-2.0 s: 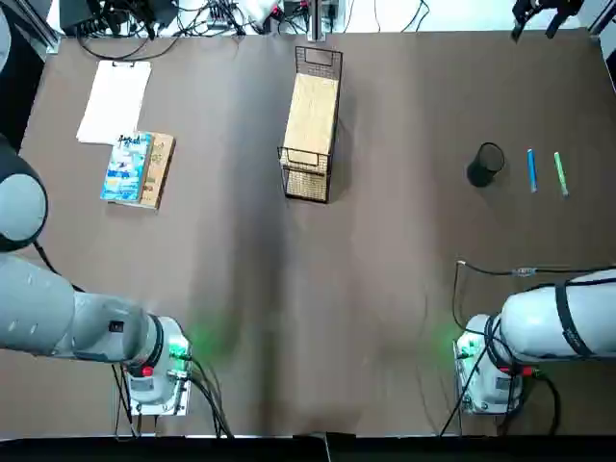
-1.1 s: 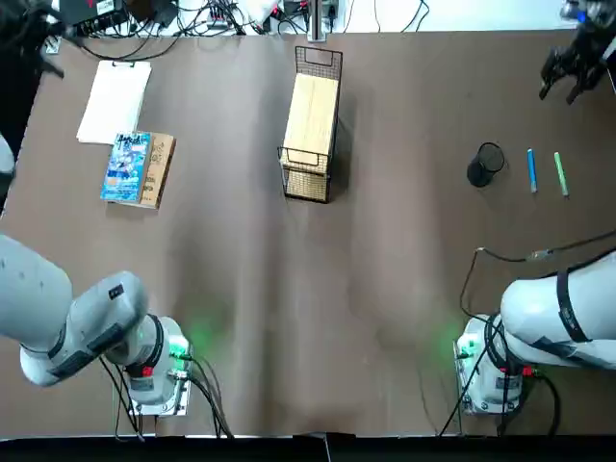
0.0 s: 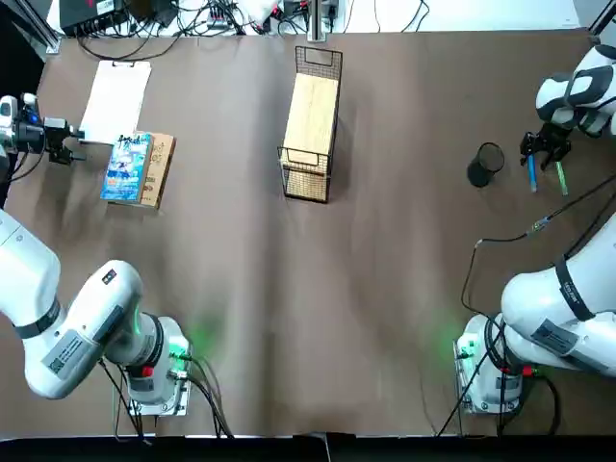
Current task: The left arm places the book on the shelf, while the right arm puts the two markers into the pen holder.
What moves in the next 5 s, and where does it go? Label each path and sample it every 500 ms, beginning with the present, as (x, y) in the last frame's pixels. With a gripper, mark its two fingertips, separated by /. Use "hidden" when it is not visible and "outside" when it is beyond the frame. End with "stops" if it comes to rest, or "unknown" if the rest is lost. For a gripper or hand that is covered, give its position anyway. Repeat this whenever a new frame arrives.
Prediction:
blue illustrated book: (127, 167) (127, 167) (127, 167) (129, 167) (130, 167) (145, 153) (169, 128) (193, 103) (240, 95) (280, 100) (298, 103)
blue marker: (531, 170) (531, 170) (529, 169) (519, 147) (508, 124) (501, 124) (494, 139) (488, 155) (486, 160) stops
left gripper: (85, 159)/(85, 135) (102, 177)/(101, 154) (109, 171)/(113, 146) (113, 166)/(116, 150) (118, 162)/(120, 153) (134, 143)/(136, 137) (158, 115)/(161, 109) (182, 86)/(186, 81) (227, 79)/(230, 73) (266, 84)/(269, 78) (284, 88)/(287, 82)
right gripper: (522, 165)/(543, 169) (524, 170)/(537, 173) (526, 171)/(532, 173) (518, 147)/(522, 150) (510, 123)/(512, 126) (505, 116)/(508, 119) (504, 119)/(507, 124) (503, 123)/(506, 129) (527, 124)/(530, 129) (556, 130)/(564, 133) (560, 141)/(573, 143)

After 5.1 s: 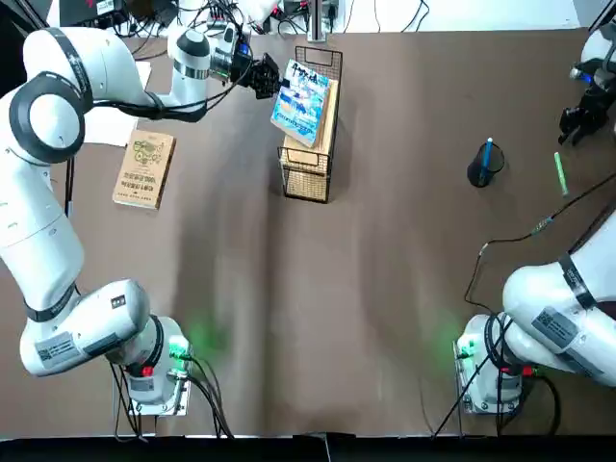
green marker: (561, 174) (561, 174) (562, 174) (550, 161) (525, 130) (508, 128) (503, 138) (498, 146) (487, 166) (484, 171) (484, 171)
left gripper: (286, 89)/(289, 83) (286, 93)/(289, 87) (285, 98)/(288, 93) (282, 107)/(289, 90) (280, 110)/(288, 89) (277, 113)/(286, 87) (261, 114)/(269, 87) (224, 107)/(234, 82) (182, 85)/(201, 70) (140, 46)/(171, 43) (124, 32)/(158, 34)
right gripper: (560, 142)/(574, 144) (558, 164)/(570, 166) (559, 174)/(566, 175) (547, 159)/(552, 161) (524, 127)/(526, 130) (510, 126)/(511, 129) (505, 136)/(506, 141) (505, 132)/(507, 139) (508, 121)/(510, 127) (519, 95)/(524, 103) (519, 70)/(536, 76)

